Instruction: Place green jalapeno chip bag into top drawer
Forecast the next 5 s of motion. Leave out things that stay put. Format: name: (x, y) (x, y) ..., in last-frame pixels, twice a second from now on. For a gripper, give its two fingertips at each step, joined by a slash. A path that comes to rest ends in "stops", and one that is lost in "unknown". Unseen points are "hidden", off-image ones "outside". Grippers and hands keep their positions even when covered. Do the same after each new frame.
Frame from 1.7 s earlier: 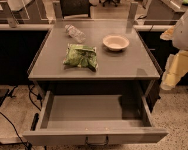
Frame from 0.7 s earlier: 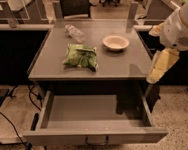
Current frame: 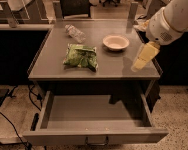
robot gripper: (135, 69)/(137, 28) (123, 63)/(128, 25) (112, 61)/(119, 25) (103, 62)/(110, 26) (95, 63)/(102, 28) (91, 63)/(97, 30) (86, 63)/(93, 32) (82, 64)/(88, 34) (80, 66)/(86, 38) (79, 68)/(84, 42) (78, 65)/(82, 47)

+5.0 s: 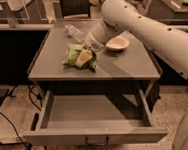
green jalapeno chip bag: (80, 57) (82, 57) (83, 57) (83, 56) (85, 54) (86, 55) (88, 59) (90, 66) (92, 79) (90, 87) (91, 95)
robot gripper: (78, 65)/(82, 47) (79, 61)/(81, 52) (79, 59)/(81, 54) (80, 58)/(82, 53) (81, 56)/(83, 51) (82, 58)/(83, 53) (83, 61)/(85, 56) (85, 68)/(87, 63) (87, 80)/(89, 75) (85, 89)/(86, 83) (87, 97)/(88, 92)

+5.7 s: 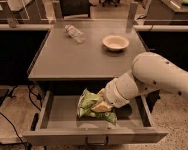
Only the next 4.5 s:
green jalapeno chip bag: (96, 107) (96, 107) (95, 107) (93, 108) (91, 109) (89, 108) (88, 108) stops
robot gripper: (92, 109)/(93, 104) (92, 109)/(93, 104) (91, 110)/(92, 104) (89, 110)/(90, 105) (88, 111)/(88, 106) (86, 111)/(87, 106) (85, 110)/(85, 105) stops

